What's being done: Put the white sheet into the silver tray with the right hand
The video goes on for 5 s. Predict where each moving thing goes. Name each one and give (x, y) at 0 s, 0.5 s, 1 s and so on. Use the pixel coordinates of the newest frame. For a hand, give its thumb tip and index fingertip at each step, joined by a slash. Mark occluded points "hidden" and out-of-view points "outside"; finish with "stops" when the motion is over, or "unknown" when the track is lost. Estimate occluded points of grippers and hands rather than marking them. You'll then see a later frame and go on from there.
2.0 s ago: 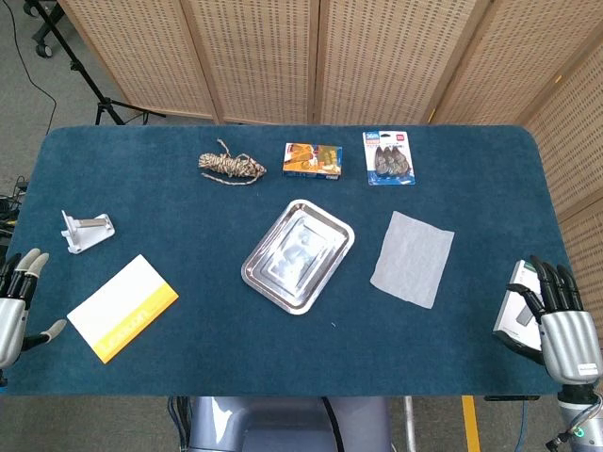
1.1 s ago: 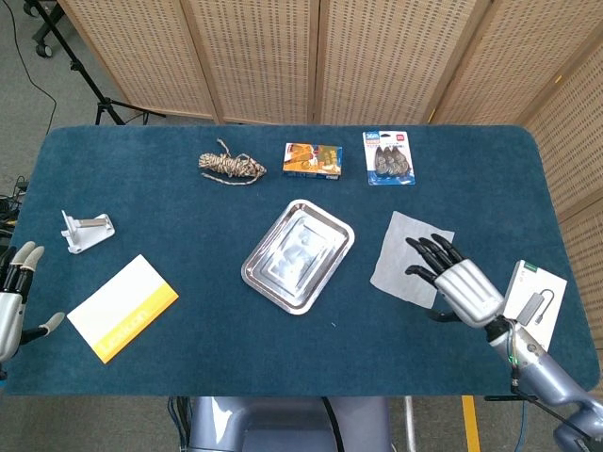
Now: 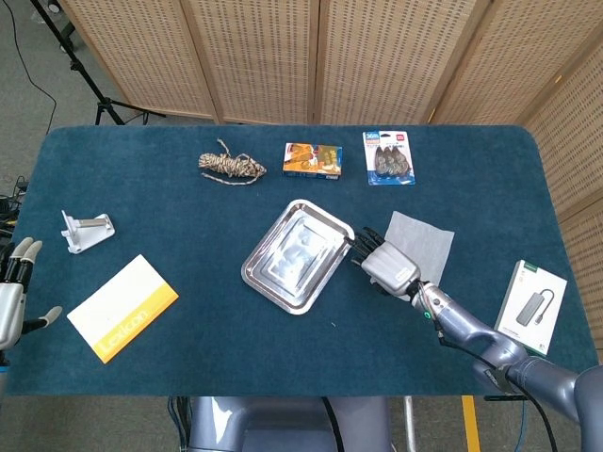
white sheet: (413, 259) (413, 259) (415, 259) (376, 255) (319, 258) (311, 260) (317, 267) (317, 267) (317, 267) (315, 267) (311, 264)
left robot hand: (61, 307)/(41, 241) (61, 307)/(41, 241) (61, 307)/(41, 241) (59, 309)/(39, 242) (57, 307)/(34, 240) (50, 305)/(24, 237) (50, 304)/(24, 238) (54, 306)/(31, 239) stops
right robot hand: (375, 285)/(352, 261) (378, 283)/(363, 261) (381, 282)/(369, 260) (348, 262)/(335, 240) (285, 267)/(269, 246) (269, 271)/(252, 249) (269, 271)/(237, 230) (278, 266)/(256, 237) (306, 282)/(288, 268) (309, 286)/(293, 272) (306, 287)/(290, 273)

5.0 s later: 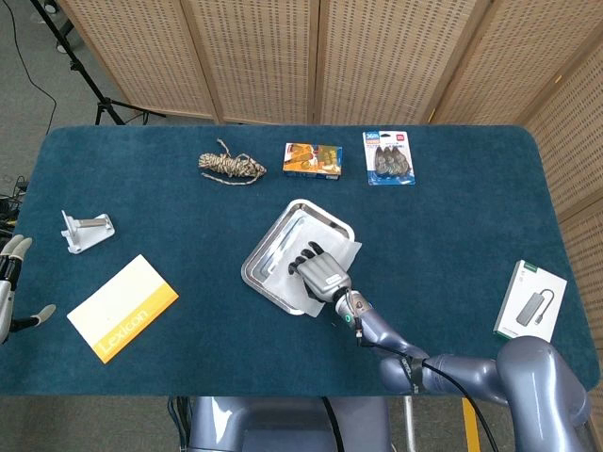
white sheet: (311, 264) (310, 262) (310, 262) (309, 260) (307, 256) (306, 252) (305, 253) (302, 254) stops
right robot hand: (306, 287)/(290, 273) (303, 275)/(288, 257) (299, 278)/(283, 260) (308, 291)/(292, 273) (304, 290)/(288, 272) (302, 282)/(288, 262) (301, 286)/(287, 267) (300, 289)/(285, 269) (297, 290)/(281, 269) (294, 297)/(276, 266) (290, 304)/(265, 247)

